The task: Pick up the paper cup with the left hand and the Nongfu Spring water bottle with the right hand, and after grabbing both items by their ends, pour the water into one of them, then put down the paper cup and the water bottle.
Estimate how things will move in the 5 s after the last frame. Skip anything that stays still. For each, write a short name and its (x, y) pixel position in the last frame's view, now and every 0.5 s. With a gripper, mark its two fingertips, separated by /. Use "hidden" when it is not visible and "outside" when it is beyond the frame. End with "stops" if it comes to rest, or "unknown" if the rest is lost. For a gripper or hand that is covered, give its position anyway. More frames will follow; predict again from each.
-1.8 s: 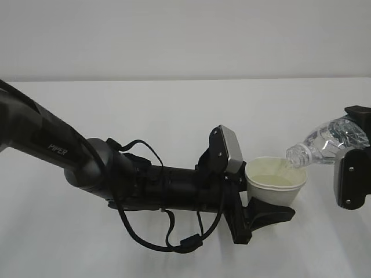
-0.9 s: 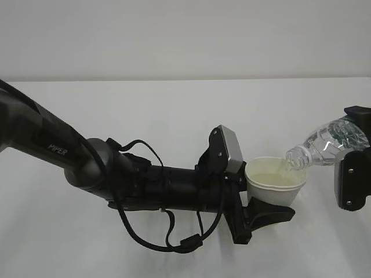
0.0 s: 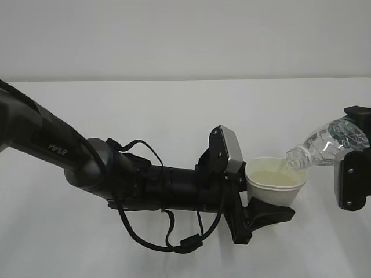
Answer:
white paper cup: (273, 189) (273, 189) (273, 189) (272, 184) (269, 174) (261, 165) (247, 154) (230, 144) (224, 141) (217, 138) (218, 139)
clear water bottle with green label: (344, 140) (344, 139) (344, 137) (343, 132) (347, 117) (358, 99) (360, 96) (341, 108) (324, 115) (310, 123) (309, 125)
robot's left gripper: (284, 190)/(295, 215) (284, 190)/(295, 215) (284, 190)/(295, 215) (282, 186)/(295, 210) (277, 176)/(292, 196) (272, 167)/(288, 186) (253, 154)/(268, 170) (238, 145)/(251, 160) (229, 140)/(242, 154) (224, 138)/(237, 153) (225, 139)/(237, 154)
robot's right gripper: (349, 135)/(349, 111) (349, 134)/(349, 110) (348, 132)/(349, 108) (347, 132)/(351, 108) (342, 126)/(359, 103) (345, 101)/(370, 83) (334, 112)/(360, 102) (315, 123)/(339, 118) (294, 128)/(314, 126) (286, 133)/(306, 131) (285, 134)/(306, 132)

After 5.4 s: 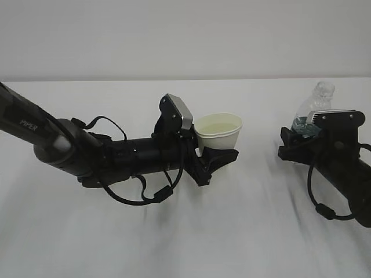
white paper cup: (218, 139) (218, 140) (218, 140) (202, 134) (168, 130) (127, 127) (110, 130) (95, 134) (95, 128) (96, 122) (97, 122)
robot's left gripper: (225, 140)/(237, 154) (225, 140)/(237, 155) (225, 140)/(237, 154) (208, 134)/(220, 146) (179, 130)/(191, 142) (133, 126)/(148, 135) (112, 142)/(128, 150) (96, 137)/(113, 142) (97, 121)/(115, 125) (98, 118)/(115, 122) (98, 123)/(115, 127)
robot's right gripper: (283, 134)/(308, 131) (282, 136)/(309, 133) (292, 134)/(322, 131) (312, 143)/(345, 139) (321, 163)/(355, 158) stops

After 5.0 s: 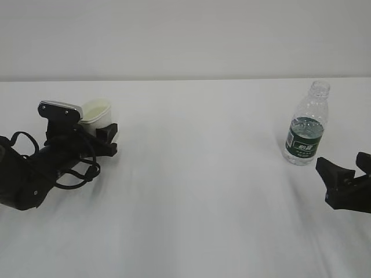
white paper cup: (97, 122) (97, 122) (97, 124) (97, 127) stops
robot's left gripper: (98, 123)/(115, 127) (98, 124)/(115, 128) (98, 127)/(116, 131) (95, 128)/(119, 132) (94, 127)/(121, 133) (87, 128)/(115, 134) (73, 127)/(103, 133) (48, 117)/(78, 120) (12, 91)/(45, 96) outside outside
robot's right gripper: (319, 164)/(353, 159) (319, 164)/(353, 159) (319, 164)/(353, 159) (319, 164)/(353, 159) (319, 164)/(353, 160) (318, 164)/(352, 160) (327, 155)/(363, 151) (351, 110)/outside outside outside outside

